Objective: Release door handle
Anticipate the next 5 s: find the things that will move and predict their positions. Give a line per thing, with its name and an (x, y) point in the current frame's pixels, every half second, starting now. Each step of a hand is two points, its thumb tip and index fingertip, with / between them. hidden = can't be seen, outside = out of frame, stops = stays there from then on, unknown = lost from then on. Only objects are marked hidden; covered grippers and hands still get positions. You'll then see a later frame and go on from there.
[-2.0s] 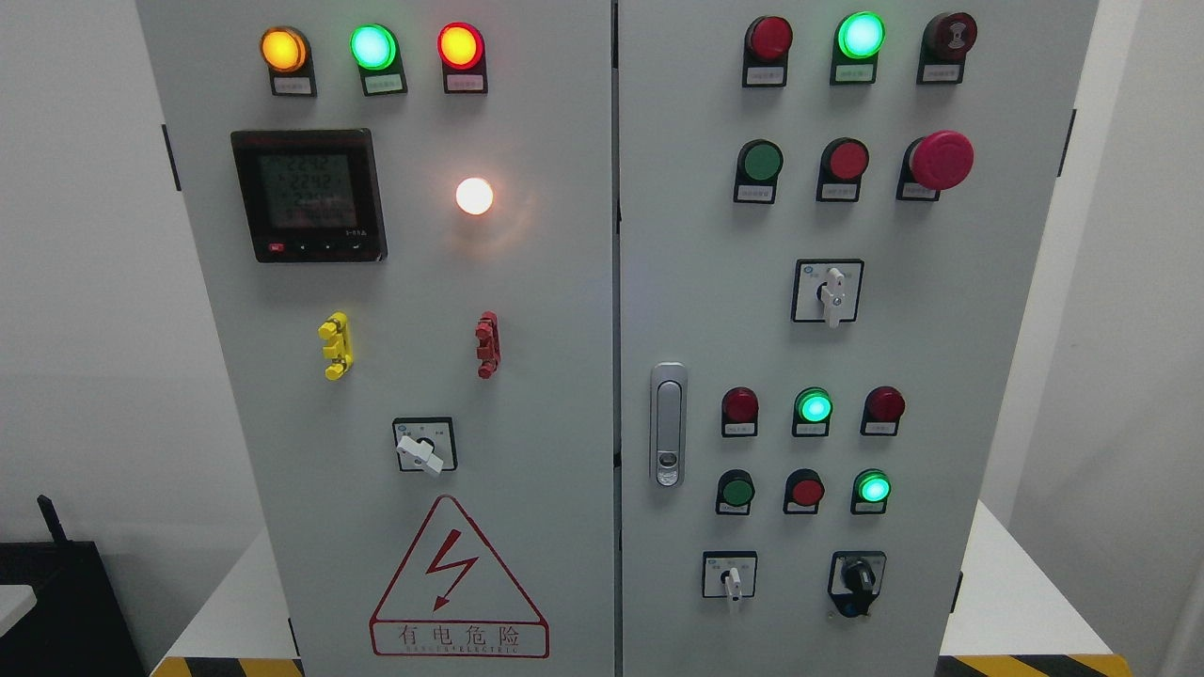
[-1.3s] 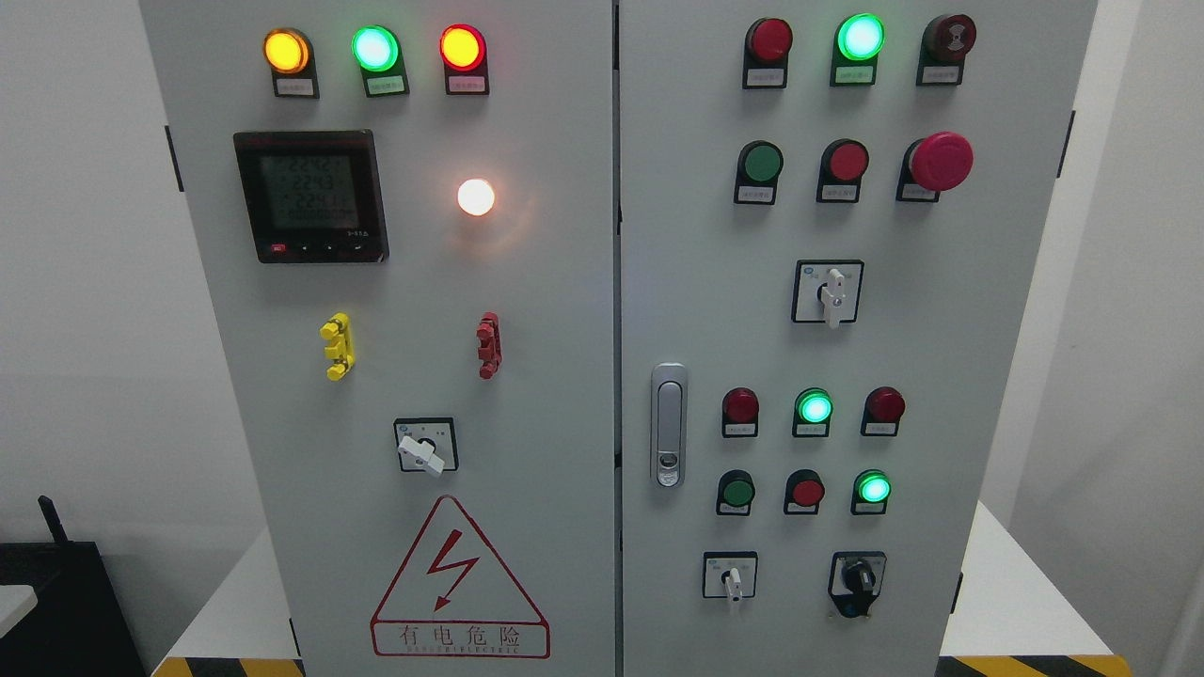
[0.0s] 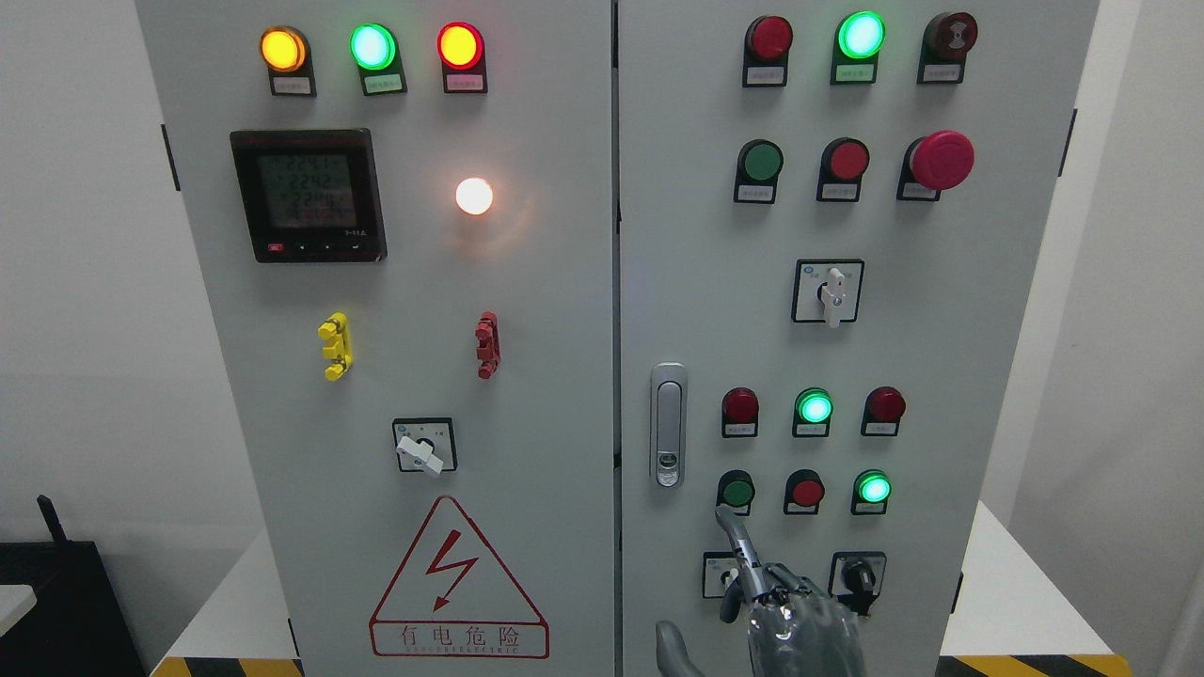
grey robot hand: (664, 626)/(722, 510) (640, 600)/(685, 493) (632, 598)/(670, 493) (636, 584)/(672, 480) stops

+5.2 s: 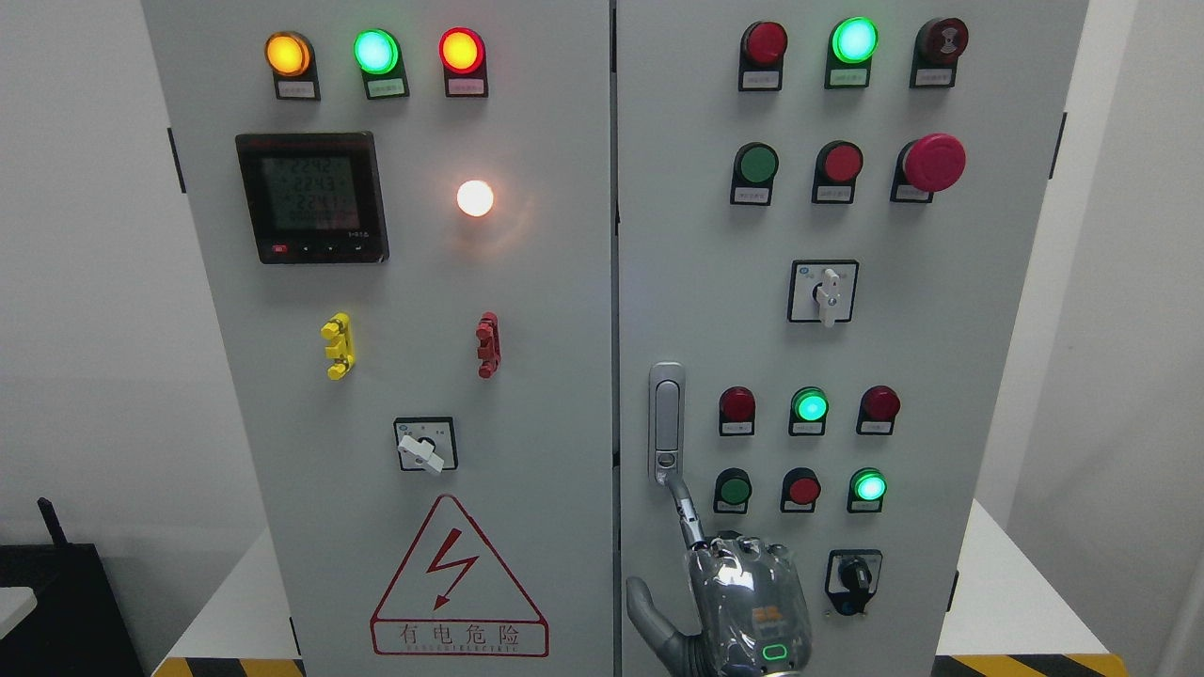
grey robot hand: (634, 581)/(668, 474) (634, 581)/(668, 474) (634, 581)/(668, 474) (633, 578)/(668, 473) (632, 577)/(668, 472) (634, 581)/(669, 475) (633, 590)/(667, 485) (628, 601)/(665, 496) (631, 599)/(670, 491) (641, 592)/(678, 513) (661, 558)/(700, 536)

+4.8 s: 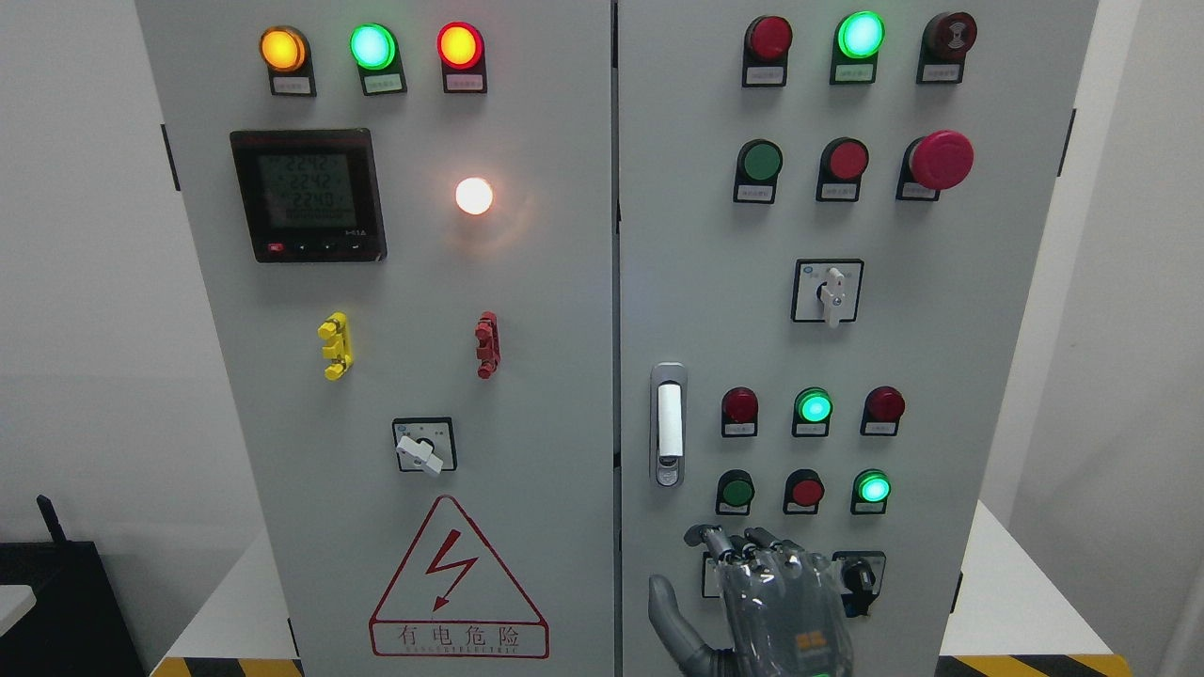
grey robot hand: (657, 579)/(690, 538) (668, 523)/(717, 532) (662, 498)/(721, 531) (652, 481)/(714, 516) (650, 476)/(711, 512) (647, 469)/(709, 505) (647, 464)/(709, 500) stops

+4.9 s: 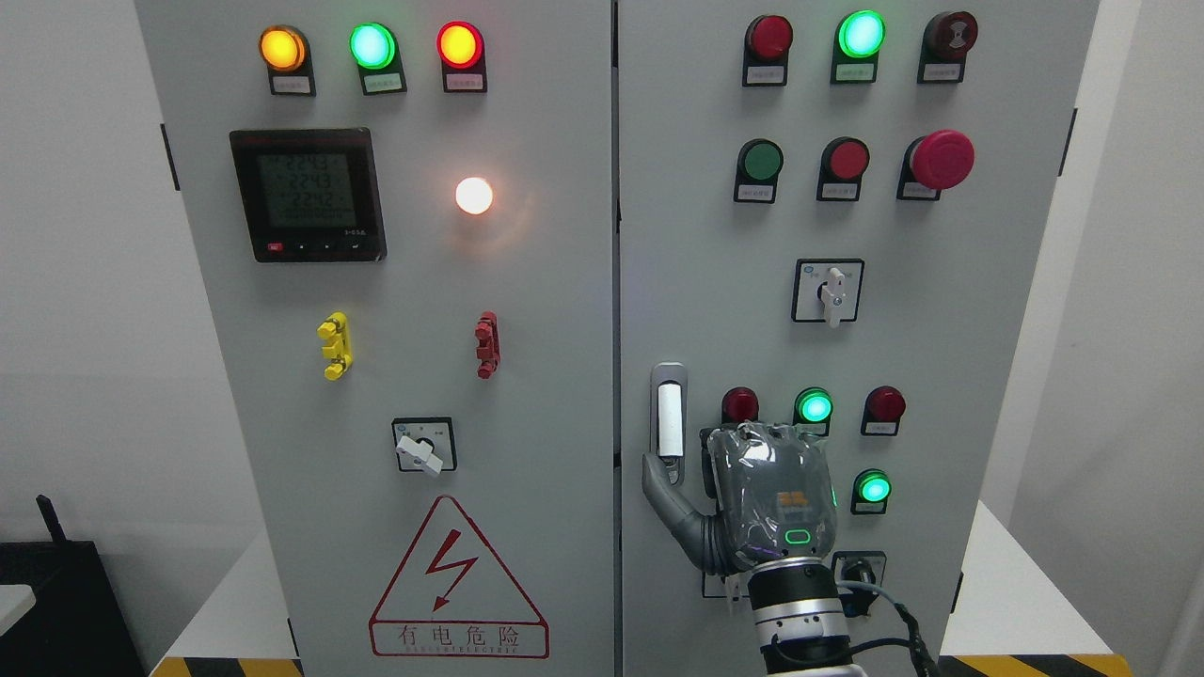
grey robot hand: (651, 457)/(711, 495) (653, 457)/(715, 496) (655, 455)/(717, 498) (657, 453)/(719, 498) (660, 453)/(722, 498) (663, 453)/(725, 498) (665, 452)/(727, 497) (670, 449)/(732, 496) (675, 446)/(736, 495) (680, 450)/(741, 496) (687, 451)/(747, 496)

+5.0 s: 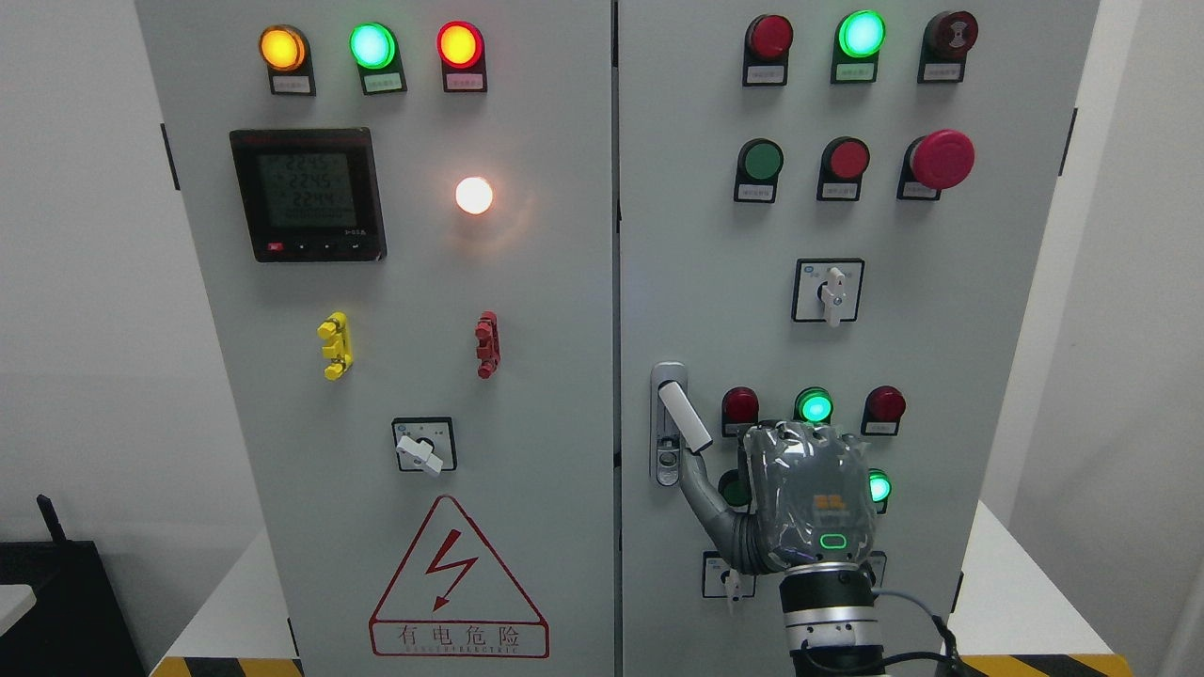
grey robot hand: (687, 451)/(747, 496) (695, 446)/(754, 489) (702, 442)/(760, 484) (706, 440)/(765, 482) (712, 438)/(770, 479) (716, 433)/(774, 472) (718, 431)/(775, 468) (718, 432)/(775, 471) (716, 438)/(774, 479) (712, 469)/(769, 502) (710, 512)/(764, 530)

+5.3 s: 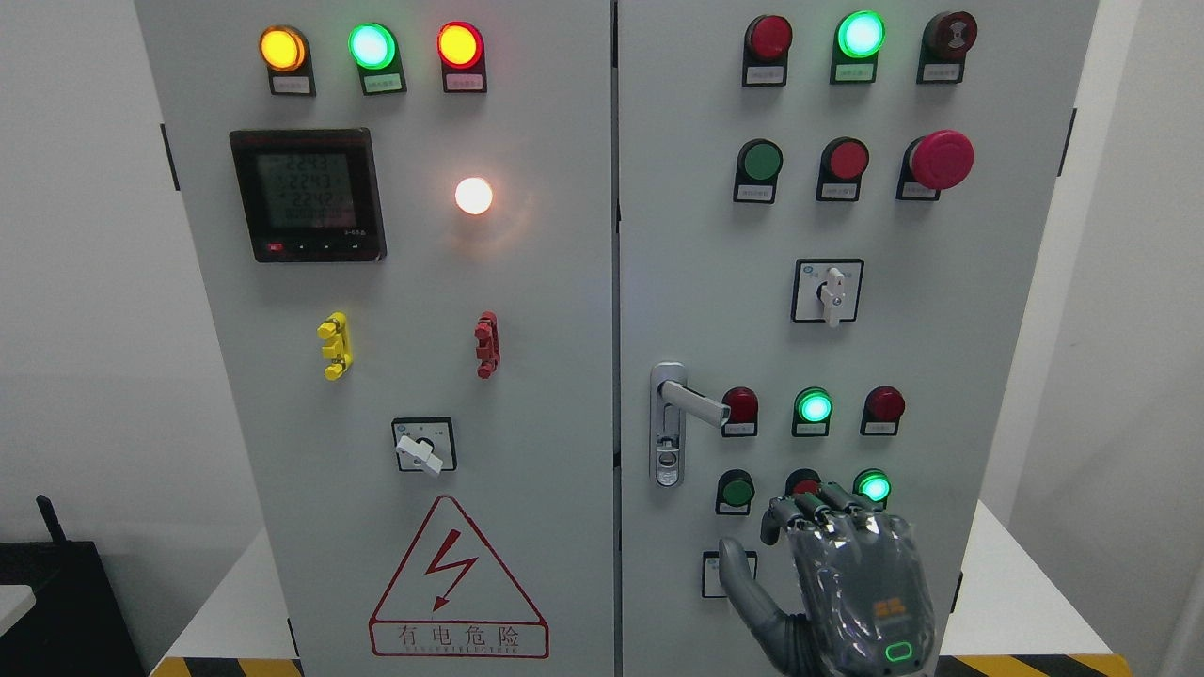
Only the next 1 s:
grey robot hand: (728, 542)/(768, 540) (775, 587)/(790, 508) (828, 585)/(867, 465)

